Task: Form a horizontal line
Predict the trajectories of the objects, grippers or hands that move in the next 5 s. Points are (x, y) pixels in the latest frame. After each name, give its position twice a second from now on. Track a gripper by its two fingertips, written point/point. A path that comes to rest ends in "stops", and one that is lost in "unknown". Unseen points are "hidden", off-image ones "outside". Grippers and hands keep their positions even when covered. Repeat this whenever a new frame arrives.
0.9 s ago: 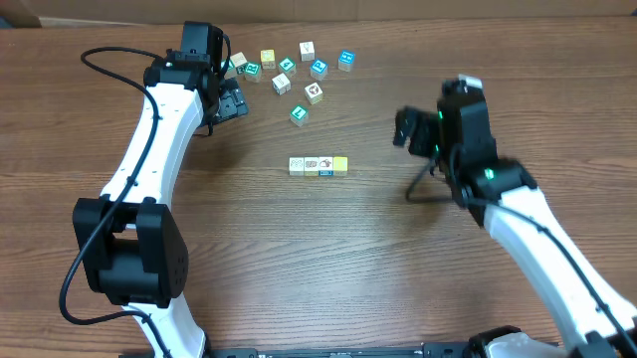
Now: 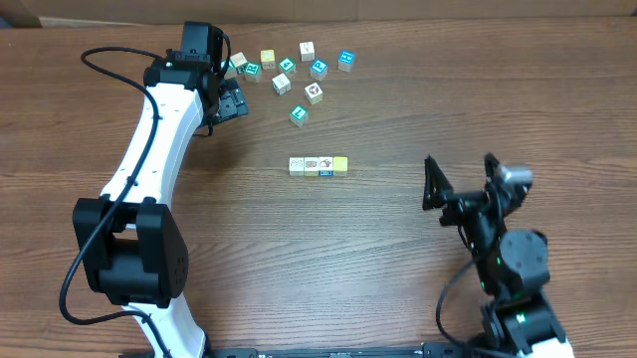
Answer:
robot's left gripper: (185, 123)/(231, 107) (185, 123)/(231, 107) (185, 123)/(231, 107) (185, 123)/(231, 107) (185, 123)/(231, 107) (185, 123)/(231, 107) (202, 122)/(248, 109) (206, 112)/(257, 103) (169, 158)/(219, 144) (161, 179)/(205, 157) (184, 191)/(231, 188)
robot's right gripper: (433, 162)/(484, 157) (448, 186)/(497, 185) (446, 200)/(495, 199) stops

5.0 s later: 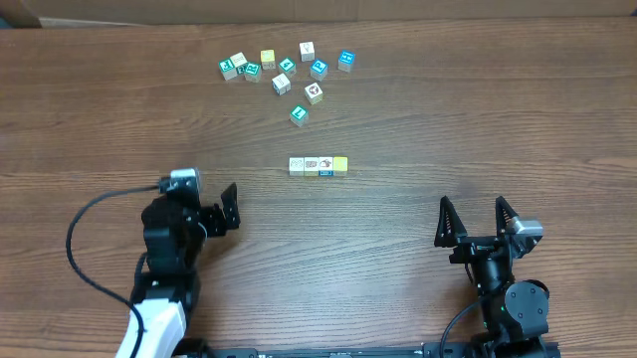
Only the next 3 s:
robot's left gripper: (184, 191)/(231, 188) (182, 218)/(229, 214) (172, 219)/(221, 214) (163, 211)/(216, 208) stops

